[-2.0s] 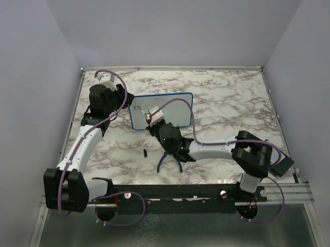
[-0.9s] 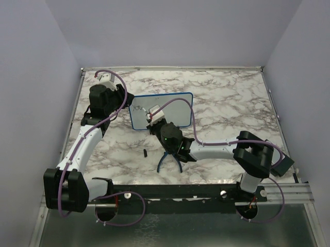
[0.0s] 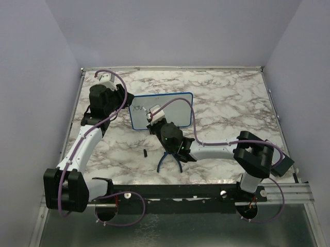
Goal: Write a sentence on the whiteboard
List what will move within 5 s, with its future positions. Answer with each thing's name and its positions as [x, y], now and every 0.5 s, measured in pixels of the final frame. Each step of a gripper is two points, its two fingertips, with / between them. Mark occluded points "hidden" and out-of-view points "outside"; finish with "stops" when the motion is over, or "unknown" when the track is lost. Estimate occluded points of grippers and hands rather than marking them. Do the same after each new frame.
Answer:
white marker pen: [147, 115] [148, 116] [149, 116] [152, 117] [154, 115] [155, 114] [153, 114] [153, 115] stops
robot's right gripper: [149, 113]/[150, 113] [150, 115]/[151, 115] [151, 115]/[152, 115] [152, 117]/[153, 116] [155, 115]/[156, 114] [156, 114]/[157, 113] [155, 114]/[156, 113] [155, 115]/[156, 114] stops

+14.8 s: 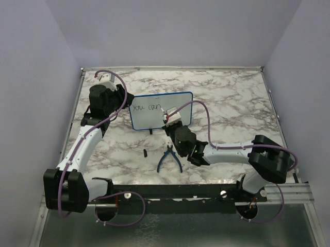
white marker pen: [164, 116] [164, 116] [165, 116] [168, 115] [172, 113] [173, 114] [171, 117] [169, 116] stops
robot's right gripper: [166, 115]/[167, 114] [166, 115]/[167, 115] [166, 116]/[167, 115] [167, 113]/[168, 112] [172, 115]/[173, 114] [173, 114]/[174, 114] [170, 116]/[171, 116] stops

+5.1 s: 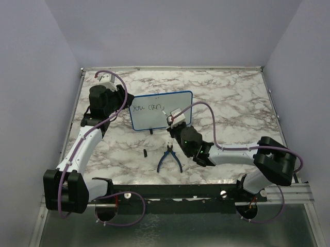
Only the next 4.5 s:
white marker pen: [168, 118] [172, 115] [171, 114] [170, 115] [171, 115] [174, 114] [175, 114] [174, 113] [172, 114] [171, 117]
robot's right gripper: [168, 117]/[169, 117] [172, 115]/[173, 114] [172, 114]/[173, 113] [171, 114]/[172, 114] [172, 115]/[173, 114] [174, 115]/[175, 114] [174, 114]/[175, 114] [174, 113]/[175, 112] [173, 113]/[174, 113] [171, 116]/[173, 116]

